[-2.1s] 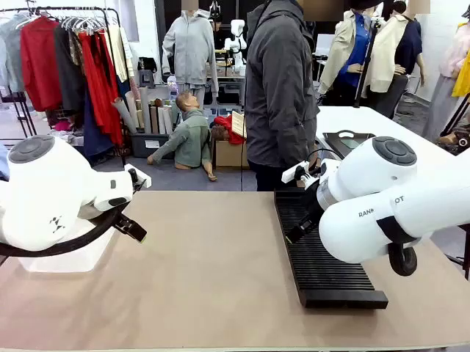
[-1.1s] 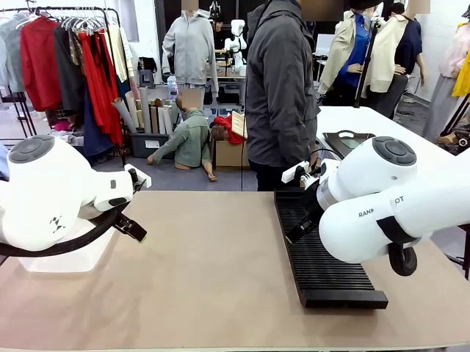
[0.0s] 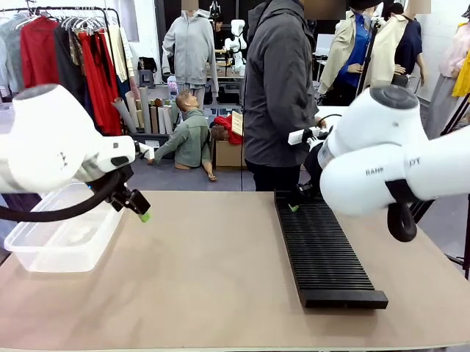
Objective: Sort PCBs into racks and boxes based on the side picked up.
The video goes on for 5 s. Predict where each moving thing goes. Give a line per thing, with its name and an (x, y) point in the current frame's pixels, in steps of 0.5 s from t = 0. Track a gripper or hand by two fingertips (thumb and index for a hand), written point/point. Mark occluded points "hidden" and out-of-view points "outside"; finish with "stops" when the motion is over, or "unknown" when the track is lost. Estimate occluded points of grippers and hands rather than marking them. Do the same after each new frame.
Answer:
black tray with handles: hidden hidden (317, 136) (265, 143) (233, 155) (214, 171) (214, 176) (212, 178) (209, 180) (211, 175) (208, 183)
green circuit board: hidden hidden hidden (251, 145) (214, 156) (194, 170) (196, 176) (197, 172) (198, 165) (207, 161) (205, 172)
green circuit board: hidden hidden hidden (283, 142) (254, 155) (236, 169) (236, 174) (233, 176) (230, 176) (231, 172) (229, 180)
hand on the left: (323, 123)/(325, 129) outside (293, 140)/(288, 147) (223, 142)/(219, 148) (194, 147)/(183, 153) (191, 153)/(170, 160) (208, 169)/(178, 176) (205, 166)/(189, 168) (197, 158)/(201, 153) (205, 152)/(212, 146) (203, 161)/(210, 153)
hand on the right: outside outside (323, 121)/(328, 124) (295, 130)/(305, 138) (268, 142)/(280, 152) (254, 155)/(263, 164) (255, 160)/(265, 170) (252, 161)/(263, 170) (247, 160)/(258, 169) (247, 156)/(259, 166) (246, 165)/(258, 175)
robot's left gripper: (146, 219)/(122, 209) (140, 194)/(117, 190) (138, 178)/(123, 185) (100, 145)/(97, 167) (50, 138)/(55, 164) (51, 144)/(56, 170) stops
robot's right gripper: (320, 196)/(292, 206) (323, 195)/(293, 198) (331, 177)/(306, 168) (356, 161)/(347, 138) (407, 165)/(414, 136) (411, 167)/(424, 138) stops

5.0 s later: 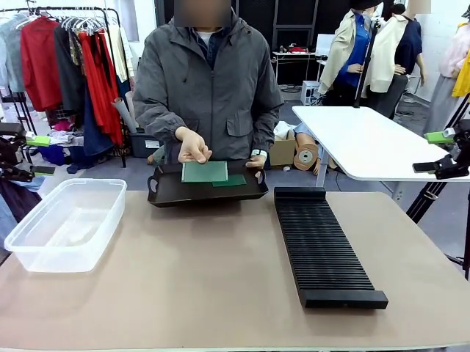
green circuit board: (205, 172) (203, 170) (208, 173) (214, 173) (217, 174) (219, 176) (221, 177) (225, 180) (227, 182) (225, 182) (222, 182)
hand on the left: (203, 161)/(210, 153) (202, 159)/(209, 152) (208, 162)/(214, 154) (214, 162)/(220, 154) (218, 163)/(224, 155) (220, 164)/(225, 156) (221, 166)/(226, 158) (223, 168)/(228, 160) (225, 170)/(229, 162) (223, 171)/(227, 162) (220, 170)/(225, 161)
hand on the right: (246, 165)/(258, 175) (246, 161)/(258, 172) (252, 163)/(263, 174) (257, 164)/(267, 176) (257, 165)/(267, 177) (253, 167)/(264, 179) (251, 168)/(262, 180) stops
robot's right gripper: (414, 168)/(426, 139) (397, 172)/(407, 144) (359, 180)/(364, 155) (327, 193)/(332, 170) (302, 201)/(306, 179) (282, 193)/(287, 170) (260, 186)/(264, 164) (244, 188)/(247, 165) (236, 188)/(239, 166) (232, 184)/(234, 170) (229, 180)/(229, 177)

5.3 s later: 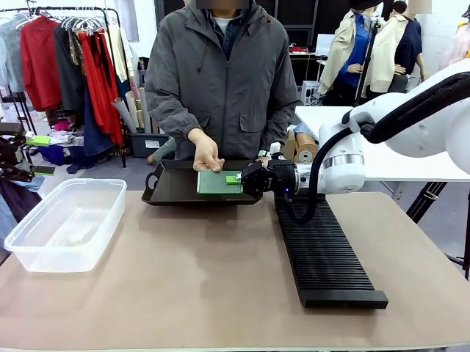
green circuit board: (220, 182) (221, 182) (221, 182) (222, 183) (222, 183) (222, 183) (222, 183) (231, 180) (261, 170) (300, 158) (310, 177)
hand on the left: (218, 170)/(223, 161) (209, 166)/(210, 162) (200, 163)/(197, 163) (190, 159)/(184, 164) (171, 170)/(164, 170) (151, 181)/(144, 176) stops
robot's right gripper: (227, 181)/(227, 180) (228, 183)/(228, 182) (228, 182)/(228, 181) (228, 182)/(228, 181) (228, 182)/(228, 181) (228, 182)/(228, 181) (228, 182)/(228, 181) (233, 182)/(233, 181) (270, 163)/(270, 162) (305, 157)/(306, 157) (315, 176)/(315, 176)

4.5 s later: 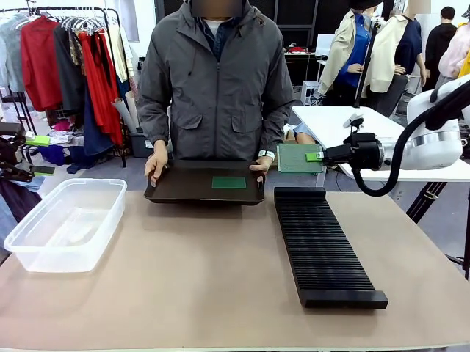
green circuit board: (300, 158) (310, 177) (314, 186) (311, 192) (311, 198) (313, 200) stops
robot's right gripper: (305, 157)/(306, 157) (315, 176)/(315, 176) (321, 184)/(321, 184) (316, 190)/(316, 190) (316, 196)/(316, 197) (319, 200)/(319, 200) stops

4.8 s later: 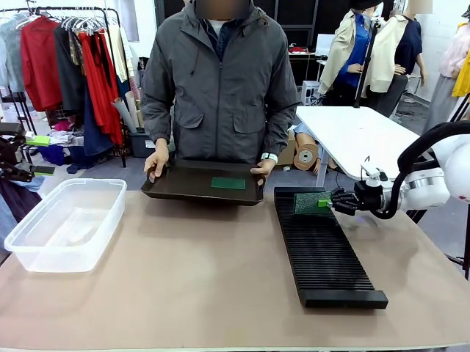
green circuit board: (228, 183) (228, 183) (226, 183) (223, 183) (224, 181) (226, 178) (227, 177) (228, 177) (229, 178) (229, 178) (224, 173)
hand on the right: (250, 171)/(260, 183) (250, 171)/(260, 183) (251, 172)/(261, 183) (231, 172)/(250, 185) (217, 173)/(237, 183) (220, 174)/(235, 180) (230, 174)/(241, 179) (233, 173)/(240, 177) (233, 172)/(234, 174) (233, 170)/(227, 170) (227, 164)/(221, 163)
robot's right gripper: (318, 203)/(318, 203) (316, 204)/(316, 204) (314, 205)/(314, 205) (314, 203)/(315, 206) (314, 195)/(318, 205) (315, 194)/(321, 209) (316, 195)/(322, 209) (316, 195)/(322, 209) (316, 195)/(322, 209) (315, 181)/(322, 195) (315, 176)/(324, 181)

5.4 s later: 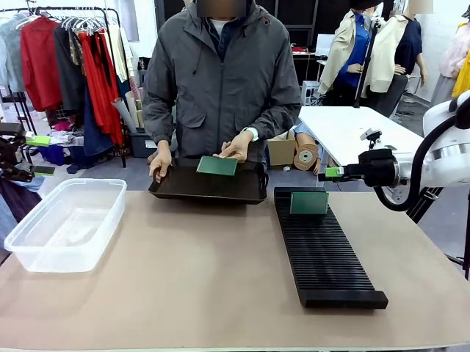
green circuit board: (217, 166) (215, 155) (216, 156) (214, 155) (216, 154) (221, 155) (223, 155) (227, 160) (230, 162) stops
hand on the left: (162, 177)/(151, 176) (161, 175)/(150, 175) (159, 175)/(147, 174) (154, 176)/(143, 175) (153, 177)/(141, 176) (153, 177)/(141, 177) (156, 178)/(144, 178) stops
hand on the right: (221, 156)/(214, 155) (217, 146)/(209, 145) (216, 146)/(207, 145) (214, 144)/(205, 144) (216, 143)/(206, 142) (221, 144)/(211, 143) (223, 144)/(213, 143) (227, 148)/(216, 147) (230, 150)/(219, 149) stops
robot's right gripper: (318, 178)/(325, 172) (323, 184)/(328, 165) (324, 177)/(331, 152) (324, 177)/(331, 152) (324, 177)/(331, 152) (324, 177)/(330, 152) (305, 176)/(311, 151) (284, 172)/(287, 149) (272, 174)/(274, 151) (264, 171)/(266, 148) (255, 169)/(256, 146)

